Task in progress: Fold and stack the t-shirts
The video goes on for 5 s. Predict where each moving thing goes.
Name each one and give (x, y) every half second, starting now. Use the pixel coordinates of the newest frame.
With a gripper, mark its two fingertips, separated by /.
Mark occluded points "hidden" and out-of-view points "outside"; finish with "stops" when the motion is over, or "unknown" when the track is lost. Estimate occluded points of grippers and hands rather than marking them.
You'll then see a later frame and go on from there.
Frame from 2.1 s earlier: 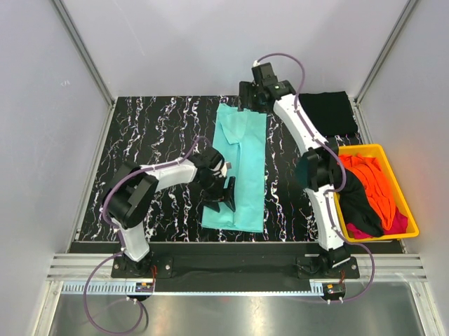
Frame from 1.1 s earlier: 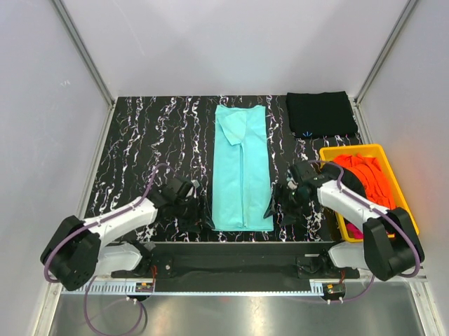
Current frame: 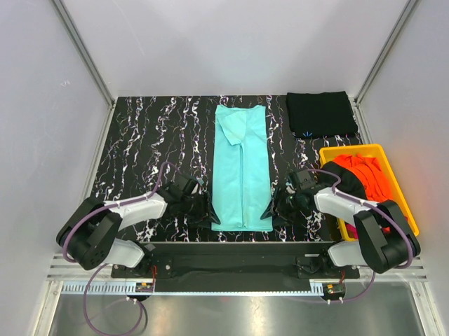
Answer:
turquoise t-shirt: (242, 170) (242, 170) (242, 167) (242, 162) (241, 150) (241, 138) (242, 134) stops
robot's left gripper: (210, 226)/(219, 222) (211, 226)/(219, 223) (215, 226)/(215, 226) (223, 197)/(223, 197) (217, 150)/(217, 150) (218, 139)/(218, 139) (220, 135)/(220, 135) (221, 130)/(221, 130) (218, 132)/(221, 127) (212, 127)/(217, 122) (228, 149)/(232, 147)
robot's right gripper: (262, 218)/(272, 225) (265, 221)/(275, 228) (270, 224)/(270, 224) (266, 195)/(266, 195) (264, 149)/(264, 149) (264, 139)/(264, 139) (264, 134)/(264, 134) (264, 132)/(265, 132) (267, 122)/(271, 128) (273, 122)/(277, 129) (245, 148)/(245, 148)

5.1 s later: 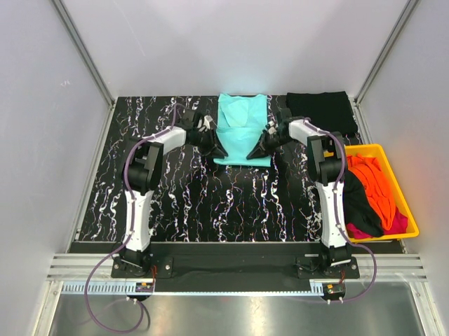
turquoise t-shirt: (243, 131) (243, 132) (241, 137) (237, 150) (234, 159) (234, 159) (234, 159) (234, 157) (234, 157) (233, 159) (230, 165)
robot's left gripper: (224, 157)/(228, 155) (224, 160)/(228, 157) (224, 168)/(227, 165) (219, 204)/(223, 202) (212, 193)/(218, 190) (218, 170)/(221, 167) (213, 162)/(216, 159) (210, 161)/(214, 158) (215, 185)/(218, 183) (211, 196)/(214, 195) (205, 204)/(209, 202)
robot's right gripper: (248, 158)/(248, 158) (251, 153)/(252, 153) (258, 166)/(258, 167) (266, 199)/(268, 200) (263, 187)/(266, 190) (255, 165)/(257, 167) (259, 155)/(260, 156) (263, 152)/(265, 155) (255, 169)/(258, 172) (256, 186)/(259, 189) (260, 192)/(264, 195)

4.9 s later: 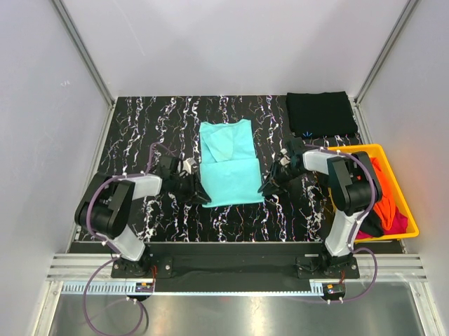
turquoise t-shirt: (230, 165) (228, 166) (228, 167) (228, 167) (228, 167) (228, 166) (229, 165) (228, 166) (229, 167) (229, 180) (231, 202)
robot's left gripper: (207, 202)/(211, 200) (198, 206)/(204, 202) (196, 215)/(199, 207) (197, 215)/(200, 207) (199, 211)/(201, 205) (201, 208)/(203, 203) (201, 207)/(203, 204) (202, 205)/(202, 205) (201, 206)/(201, 206) (194, 207)/(194, 207) (189, 228)/(189, 228)
robot's right gripper: (259, 191)/(263, 194) (264, 194)/(271, 200) (265, 208)/(271, 217) (261, 203)/(266, 211) (262, 200)/(265, 206) (258, 200)/(262, 207) (257, 199)/(261, 205) (260, 201)/(260, 201) (261, 204)/(261, 204) (256, 218)/(256, 218) (250, 247)/(250, 247)

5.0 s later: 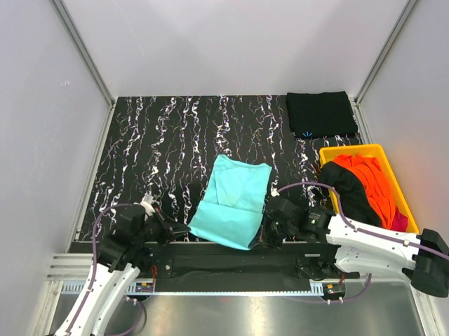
turquoise t-shirt: (232, 202) (229, 204) (231, 196) (234, 189) (236, 182) (237, 174) (238, 165) (239, 163) (235, 170) (225, 187) (222, 192)
robot's left gripper: (189, 228)/(189, 228) (186, 220)/(186, 220) (193, 197)/(193, 197) (202, 175)/(202, 175) (209, 159)/(209, 159) (216, 140)/(216, 140) (216, 127)/(223, 122) (214, 163)/(221, 160) (194, 179)/(203, 176) (196, 189)/(207, 187) (235, 192)/(242, 195)
robot's right gripper: (250, 247)/(250, 247) (251, 245)/(251, 245) (256, 222)/(256, 222) (260, 202)/(260, 202) (267, 187)/(267, 187) (272, 161)/(273, 163) (281, 141)/(289, 150) (266, 143)/(269, 145) (266, 159)/(267, 160) (246, 211)/(251, 213) (267, 201)/(274, 209)

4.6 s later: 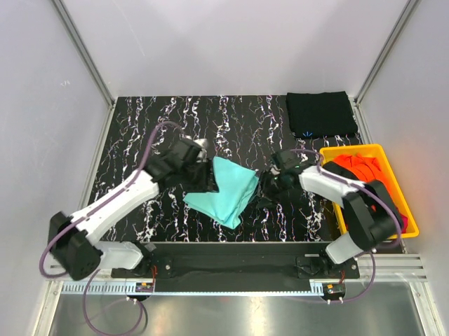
robot's left gripper: (206, 190)/(218, 190) (236, 194)/(244, 197) (237, 192)/(245, 196) (236, 194)/(241, 197) (238, 193)/(238, 193) (241, 189)/(241, 189) (238, 189)/(238, 189) (242, 196)/(242, 196) (244, 198)/(244, 198) (241, 194)/(241, 194) (241, 194)/(241, 194)
robot's right gripper: (249, 202)/(257, 207) (268, 202)/(275, 210) (266, 207)/(273, 215) (265, 205)/(270, 212) (263, 205)/(267, 211) (253, 197)/(253, 198) (247, 197)/(247, 197) (246, 196)/(246, 196) (248, 196)/(248, 196) (250, 196)/(250, 197) (245, 199)/(245, 199)

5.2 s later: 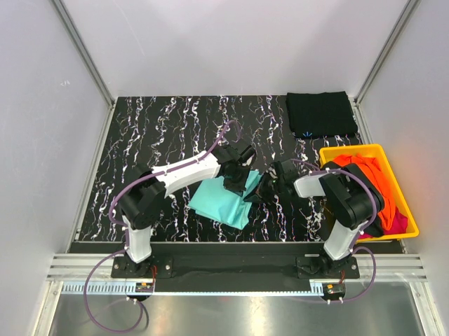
robot's left gripper: (242, 194)/(242, 194) (246, 192)/(246, 192) (246, 195)/(246, 196) (244, 197)/(247, 198) (235, 201)/(240, 201) (240, 209)/(243, 208) (240, 222)/(243, 221) (242, 219)/(245, 218) (240, 226)/(243, 226) (225, 200)/(228, 199) (212, 192)/(215, 190)
robot's right gripper: (245, 200)/(245, 200) (245, 200)/(245, 200) (246, 201)/(246, 201) (257, 199)/(258, 200) (262, 192)/(263, 194) (246, 189)/(246, 189) (254, 193)/(254, 194) (254, 186)/(254, 187) (258, 183)/(259, 184) (260, 169)/(261, 171) (220, 166)/(222, 168)

